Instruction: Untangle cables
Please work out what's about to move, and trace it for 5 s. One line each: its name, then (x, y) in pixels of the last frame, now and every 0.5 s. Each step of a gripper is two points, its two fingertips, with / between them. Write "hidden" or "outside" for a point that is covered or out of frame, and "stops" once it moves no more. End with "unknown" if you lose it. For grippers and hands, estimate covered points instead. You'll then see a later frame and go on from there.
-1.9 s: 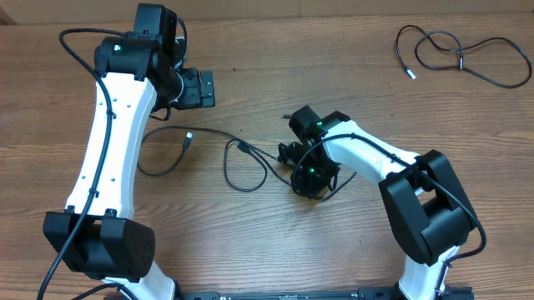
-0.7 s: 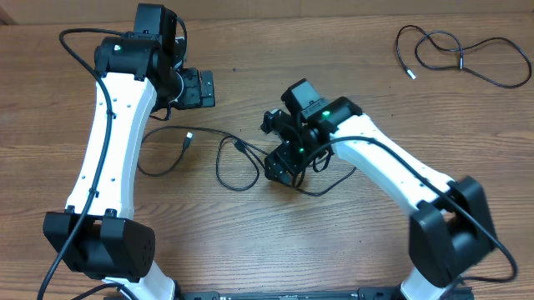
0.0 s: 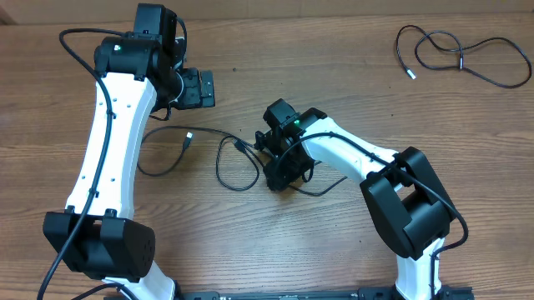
black cable with black plugs: (285, 163) (285, 163) (285, 163) (283, 165) (283, 166) (298, 166) (304, 164) stops
robot's right gripper: (272, 188)/(286, 176) (282, 183)/(292, 173) (279, 191)/(289, 181) (277, 191)/(279, 188) (276, 189)/(276, 189) (303, 180)/(303, 180) (354, 125)/(354, 125) (354, 148)/(382, 141) (351, 184)/(375, 187) (323, 160)/(355, 179) (330, 164)/(357, 194)

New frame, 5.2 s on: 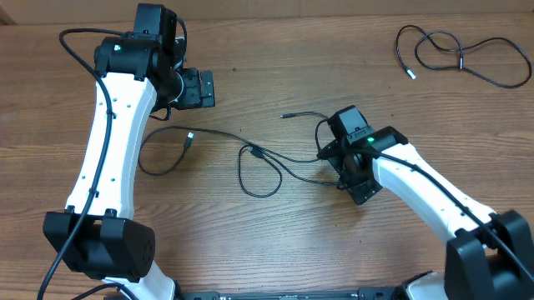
black cable with black plugs: (305, 164) (305, 164) (305, 164) (302, 166) (305, 167) (310, 169) (316, 170) stops
robot's right gripper: (330, 161)/(355, 193) (330, 172)/(351, 198) (331, 177)/(347, 196) (339, 185)/(339, 185) (351, 191)/(351, 191) (358, 135)/(358, 135) (389, 115)/(404, 133) (364, 148)/(395, 177) (357, 165)/(386, 192) (358, 170)/(385, 195) (362, 174)/(391, 199)

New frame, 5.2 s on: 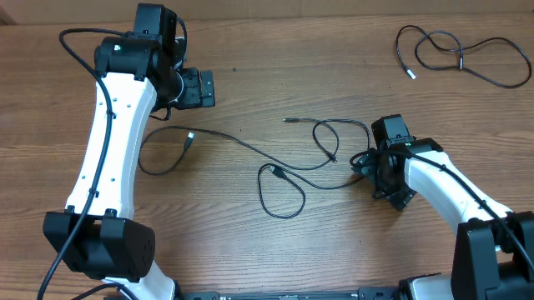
thin black cable with silver USB plug: (232, 142) (232, 142) (232, 142) (232, 142) (232, 142) (232, 141) (234, 141) (252, 140) (298, 140) (312, 140) (309, 139)
black cable with black plugs: (317, 170) (317, 170) (317, 170) (317, 170) (315, 169) (320, 163) (331, 154) (372, 135) (409, 132) (413, 131) (397, 125)
robot's right gripper: (363, 173)/(391, 198) (361, 170)/(389, 195) (353, 173)/(380, 192) (360, 174)/(370, 181) (363, 176)/(363, 176) (366, 170)/(366, 170) (376, 127)/(376, 127) (435, 104)/(435, 104) (505, 109)/(505, 109) (462, 101)/(462, 101) (409, 89)/(409, 89)

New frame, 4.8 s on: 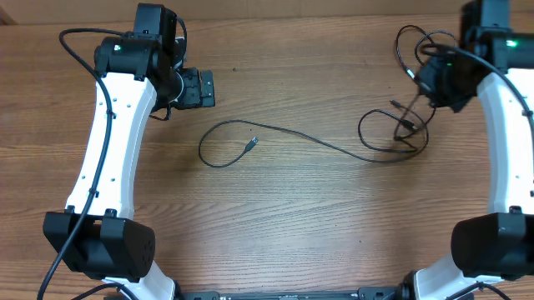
black cable with black plugs: (403, 128) (394, 120) (400, 110) (403, 107) (403, 109) (404, 110) (404, 111) (404, 112) (404, 115) stops
robot's left gripper: (166, 104)/(210, 98) (166, 104)/(210, 98) (166, 104)/(210, 98) (166, 104)/(210, 98) (166, 104)/(210, 97) (214, 96)/(253, 98) (276, 114)/(306, 136) (294, 118)/(312, 152) (302, 120)/(310, 156) (325, 122)/(327, 159) (328, 121)/(330, 158)
robot's right gripper: (419, 92)/(419, 92) (423, 76)/(423, 76) (456, 38)/(456, 38) (459, 37)/(459, 37) (459, 41)/(459, 41) (458, 43)/(458, 43) (458, 44)/(458, 44) (459, 48)/(459, 48) (458, 51)/(458, 51) (453, 53)/(454, 53) (447, 53)/(447, 53)

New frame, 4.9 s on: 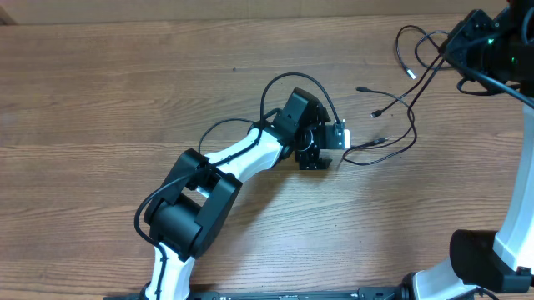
thin black cable with silver USB plug: (315, 137) (315, 137) (315, 137) (311, 139) (303, 137) (281, 124) (261, 130) (257, 132) (258, 132) (262, 134) (264, 135)
black cable with black plugs: (400, 116) (402, 113) (403, 111) (403, 112) (408, 112) (435, 108) (457, 158) (474, 163) (481, 158) stops
robot's left gripper: (328, 122)/(330, 159) (329, 124)/(330, 161) (332, 134)/(333, 155) (330, 150)/(330, 150) (321, 156)/(321, 156) (283, 133)/(283, 133) (258, 124)/(258, 124) (258, 124)/(258, 124) (261, 125)/(261, 125) (273, 129)/(273, 129) (274, 130)/(274, 130)
robot's right gripper: (448, 53)/(448, 53) (452, 49)/(452, 49) (458, 47)/(458, 47) (458, 47)/(458, 47) (469, 47)/(469, 47) outside outside outside (520, 68)/outside (467, 113)/(501, 148) (401, 130)/(435, 156)

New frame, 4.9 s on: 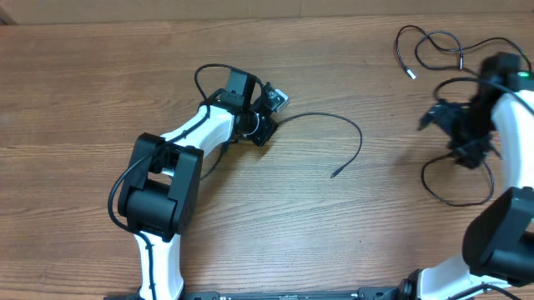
thin black cable with silver USB plug: (264, 135) (264, 137) (265, 138) (267, 140) (267, 141) (268, 143) (270, 145) (277, 139) (323, 99) (403, 75) (464, 86)
robot's left gripper: (274, 130)/(274, 130) (273, 134)/(273, 134) (271, 129)/(271, 130) (268, 129)/(268, 129) (277, 125)/(277, 125) (278, 125)/(278, 125) (278, 126)/(278, 126) (269, 110)/(288, 142) stops
robot's right gripper: (416, 131)/(449, 159) (365, 117)/(400, 135) (317, 124)/(348, 113) (297, 130)/(317, 107) (295, 139)/(307, 113) (291, 136)/(295, 123) (292, 129)/(292, 129) (301, 121)/(301, 120) (373, 82)/(373, 82) (480, 47)/(480, 47) outside

